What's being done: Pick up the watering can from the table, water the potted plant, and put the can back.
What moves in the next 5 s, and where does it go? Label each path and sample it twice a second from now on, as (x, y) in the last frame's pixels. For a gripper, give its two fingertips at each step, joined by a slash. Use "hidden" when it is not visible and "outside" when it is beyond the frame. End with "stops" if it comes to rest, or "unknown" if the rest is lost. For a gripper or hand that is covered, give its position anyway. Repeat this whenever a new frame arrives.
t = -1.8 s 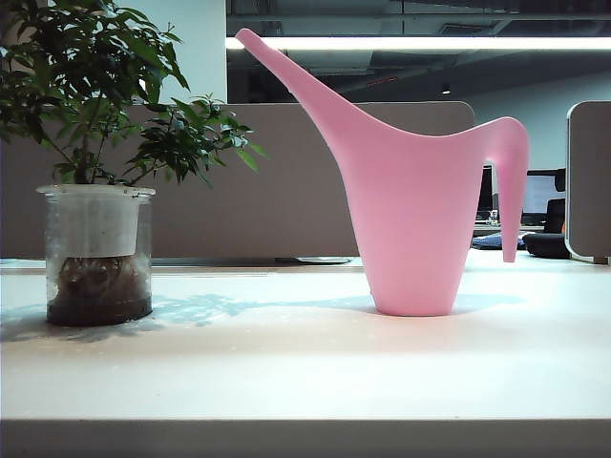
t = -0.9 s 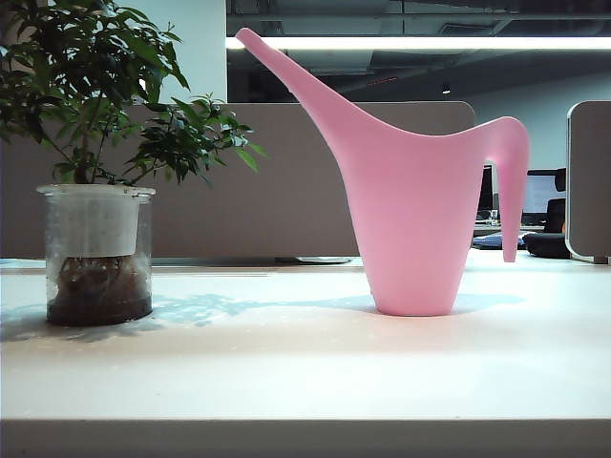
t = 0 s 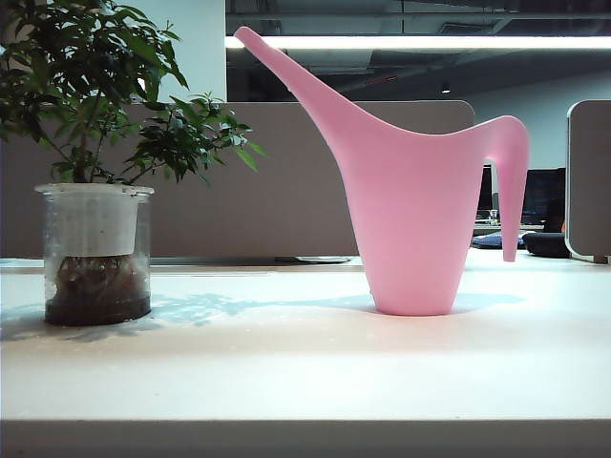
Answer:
pink watering can: (411, 189) (411, 189) (411, 189) (411, 189) (411, 189) (411, 189) (411, 189) (411, 189) (413, 188) (412, 188) (418, 154)
robot's right gripper: outside outside outside (570, 88)/outside (506, 158)/(565, 162) (496, 186)/(552, 188) (497, 187)/(553, 189) (489, 201)/(542, 202) (494, 203)/(524, 203) (498, 197)/(515, 197) (496, 193)/(513, 194)

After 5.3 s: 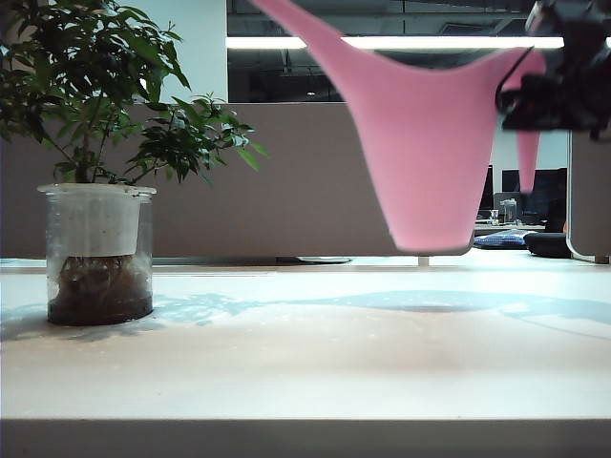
pink watering can: (423, 124) (403, 59) (365, 27) (360, 32) (337, 32) (327, 39) (310, 27) (318, 43) (348, 35) (399, 46) (398, 157)
robot's right gripper: (511, 121)/(529, 120) (490, 44)/(510, 40) outside outside outside outside outside outside outside (469, 67)/(487, 67) (492, 172)/(513, 174)

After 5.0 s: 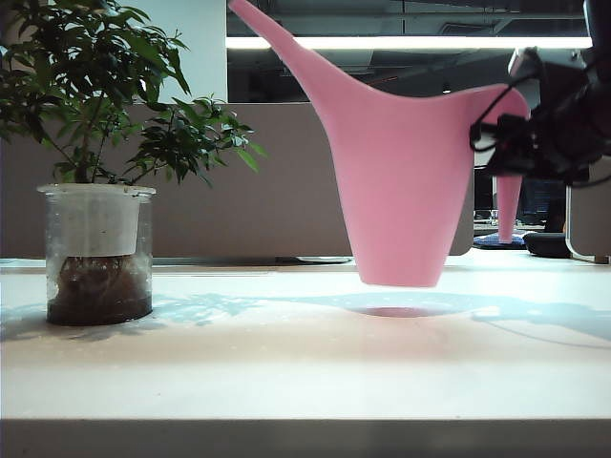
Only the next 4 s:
pink watering can: (398, 156) (400, 180) (400, 188) stops
robot's right gripper: (492, 171)/(513, 173) (487, 193)/(520, 197) (507, 133)/(546, 141) outside outside outside outside stops

